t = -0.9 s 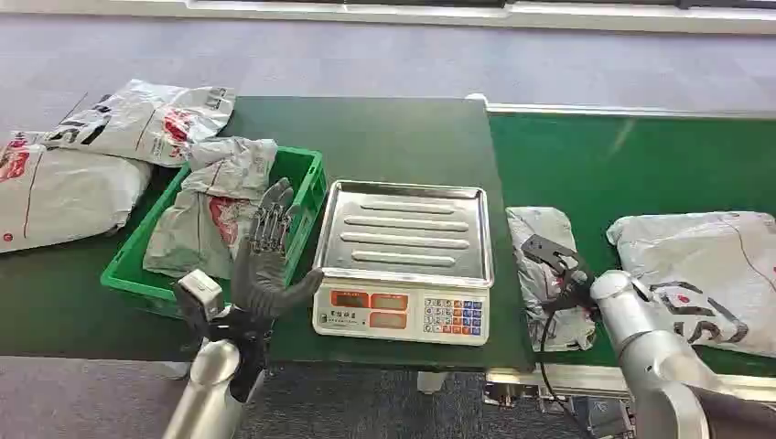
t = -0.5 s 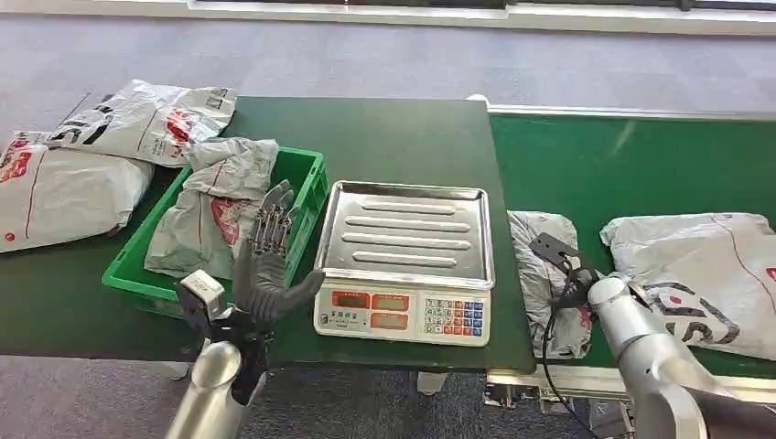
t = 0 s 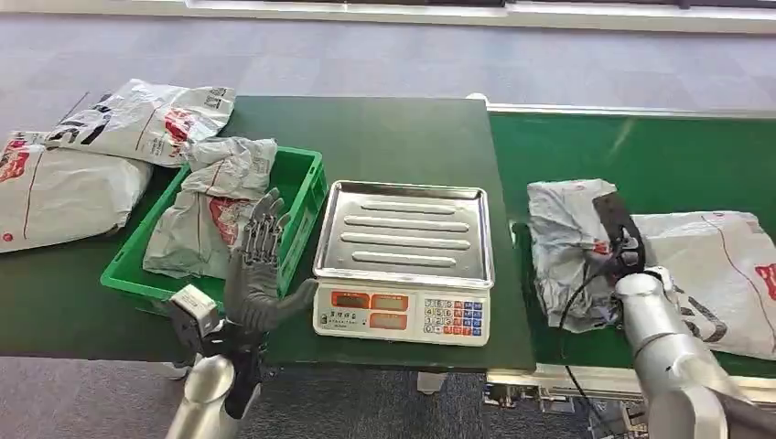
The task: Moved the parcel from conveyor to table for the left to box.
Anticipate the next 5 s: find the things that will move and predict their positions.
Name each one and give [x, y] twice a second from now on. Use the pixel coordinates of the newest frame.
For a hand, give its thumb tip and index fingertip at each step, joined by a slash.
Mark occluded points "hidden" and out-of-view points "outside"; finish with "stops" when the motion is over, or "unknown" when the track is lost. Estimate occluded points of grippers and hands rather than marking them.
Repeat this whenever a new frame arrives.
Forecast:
crumpled grey parcel bag: [576, 255] [643, 204] [681, 173] [690, 146] [440, 165] [436, 190] [432, 214] [386, 239] [374, 245] [369, 244] [392, 223]
flat white parcel bag with black and red print: [700, 281] [691, 281] [681, 280] [672, 280] [662, 280] [652, 280] [643, 279] [632, 279] [622, 278] [613, 277] [606, 273]
left robot hand: [314, 283]/[275, 192] [306, 286]/[266, 194] [302, 287]/[261, 195] [303, 289]/[259, 194] [303, 260]/[255, 160] [304, 260]/[255, 162] [304, 260]/[256, 163] [302, 264]/[256, 164] [300, 268]/[253, 170] [303, 268]/[255, 174] [313, 218]/[261, 136]
right robot hand: [587, 256]/[586, 235] [645, 213]/[654, 194] [680, 187]/[695, 170] [694, 161]/[713, 146] [462, 153]/[473, 136] [452, 180]/[465, 162] [443, 207]/[458, 187] [395, 225]/[411, 202] [379, 230]/[397, 207] [378, 229]/[393, 206] [415, 200]/[440, 171]

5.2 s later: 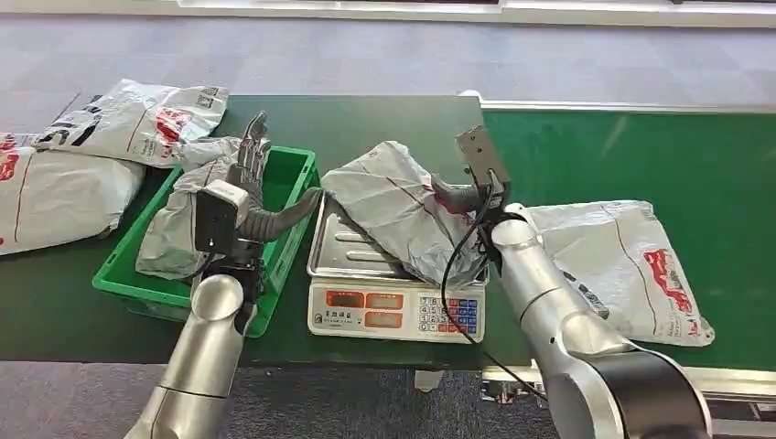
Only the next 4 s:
crumpled grey parcel bag: [405, 212] [410, 213] [408, 214] [407, 216] [403, 219] [389, 202] [305, 140] [182, 84] hidden
left robot hand: [318, 192]/[263, 114] [361, 177]/[318, 99] [381, 196]/[340, 147] [400, 218]/[361, 200] [398, 226]/[364, 218] [387, 210]/[357, 202] [306, 151]/[277, 143] [176, 103]/[131, 99] [171, 118]/[101, 116]
right robot hand: [434, 184]/[466, 153] [464, 146]/[497, 108] [527, 179]/[587, 146] [594, 217]/[681, 189] [595, 229]/[681, 197] [593, 238]/[679, 205] [601, 259]/[687, 226] [606, 283]/[692, 251] [601, 285]/[684, 250]

